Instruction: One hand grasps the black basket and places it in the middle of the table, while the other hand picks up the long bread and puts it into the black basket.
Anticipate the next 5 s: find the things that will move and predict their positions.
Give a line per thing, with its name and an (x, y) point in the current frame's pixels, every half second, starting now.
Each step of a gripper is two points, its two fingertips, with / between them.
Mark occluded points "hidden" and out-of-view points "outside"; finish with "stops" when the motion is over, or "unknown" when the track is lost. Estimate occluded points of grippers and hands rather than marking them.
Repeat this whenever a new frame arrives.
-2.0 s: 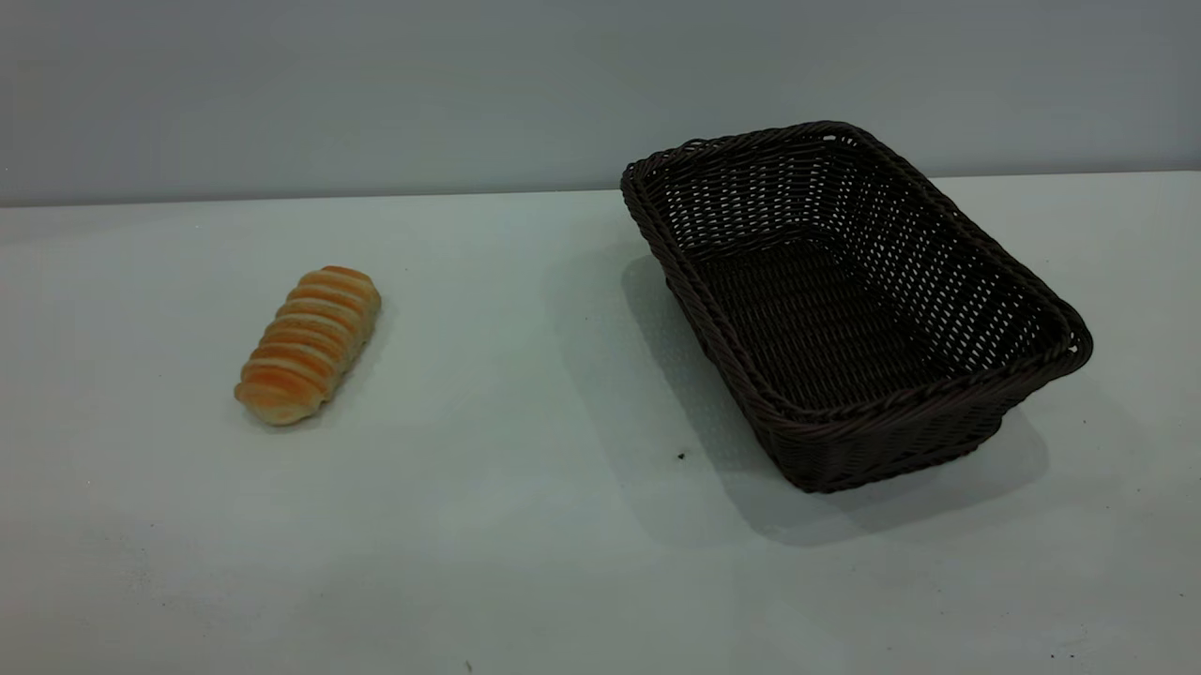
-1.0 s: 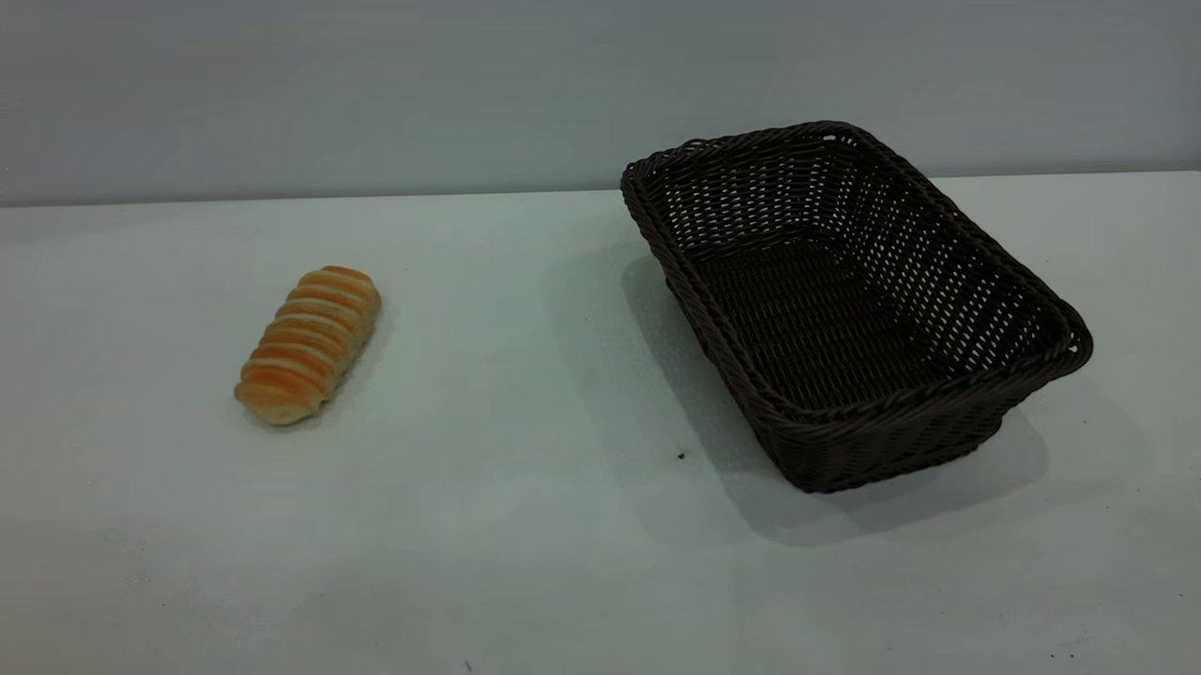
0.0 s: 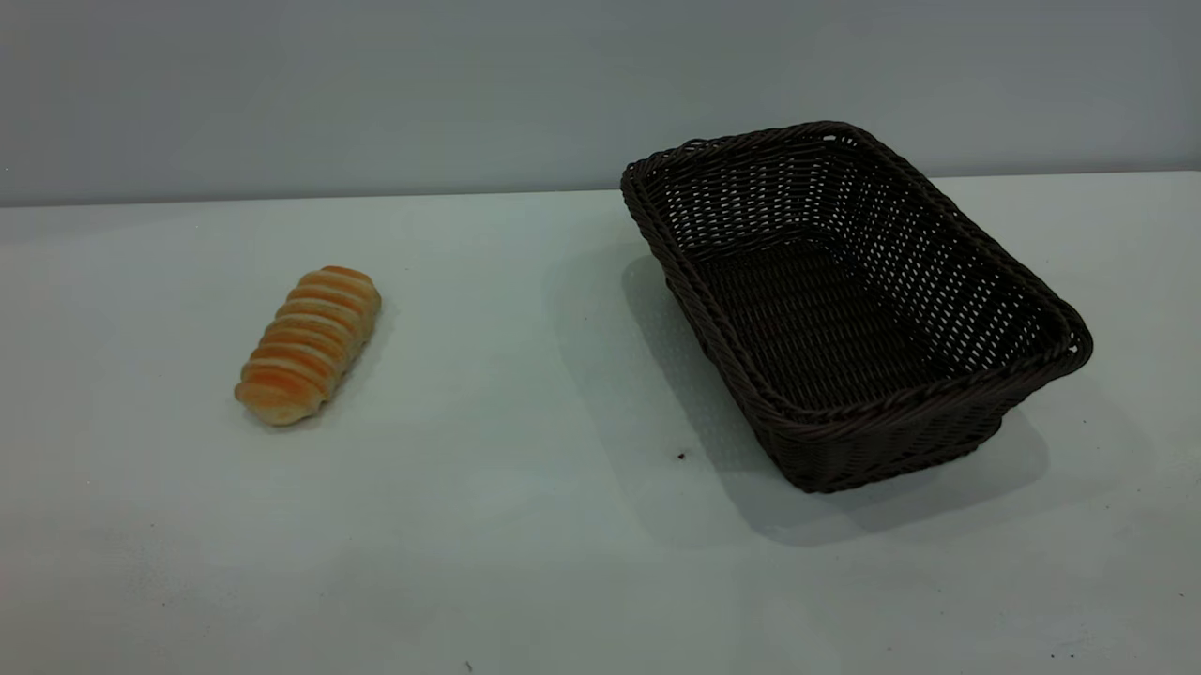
black woven basket: (848, 308) (848, 308) (848, 308) (848, 308) (848, 308) (848, 308) (817, 312) (748, 333) (690, 367) (633, 400) (612, 416)
robot's right gripper: outside outside (1105, 176)/(1185, 177) (937, 326)/(1035, 362) (915, 324)/(993, 396) (937, 373)/(997, 446) (931, 404)/(967, 447) (944, 362)/(956, 371) (834, 367)/(846, 371) (815, 378)/(827, 380) (811, 367)/(857, 379)

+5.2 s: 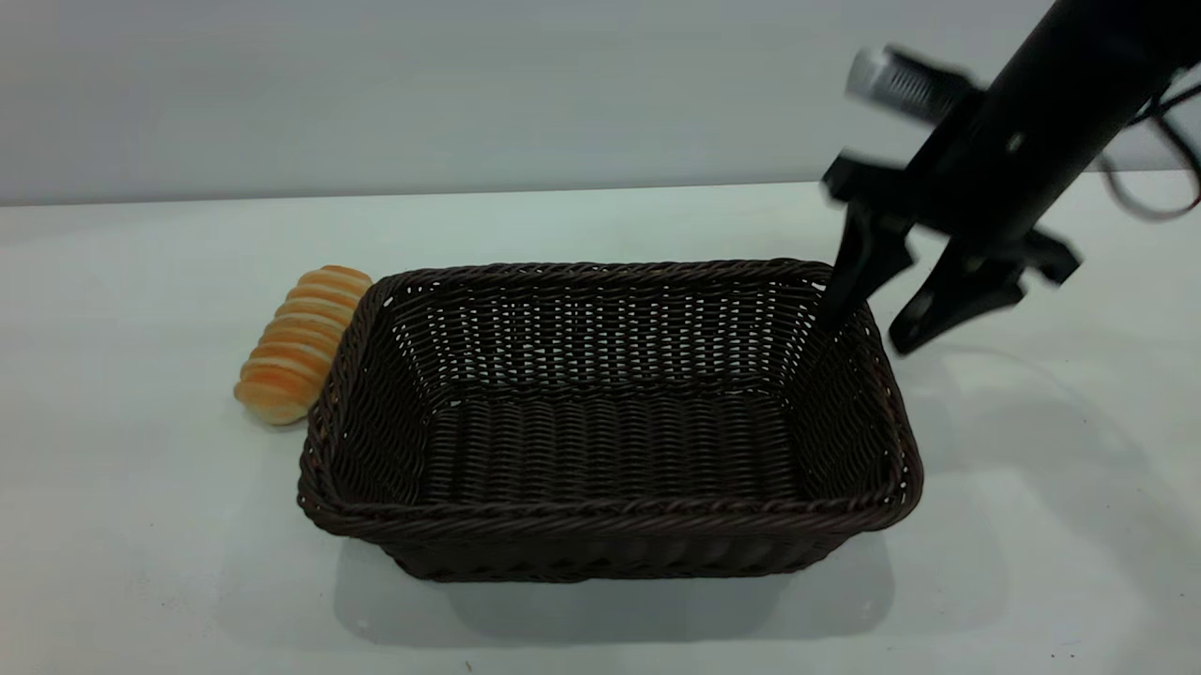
long striped bread: (308, 345) (308, 345) (308, 345) (308, 345) (308, 345) (304, 297) (390, 152) (512, 228) (583, 365) (576, 443) (576, 443)
robot's left gripper: outside outside outside (79, 210)/(159, 201) (254, 315)/(312, 304) (288, 319)/(301, 316) (333, 69)/(339, 67) (549, 263)/(555, 262) (551, 289)/(584, 286) (413, 78)/(453, 83) outside
robot's right gripper: (829, 319)/(893, 340) (1071, 183)/(1147, 186) outside outside outside outside outside outside outside outside outside

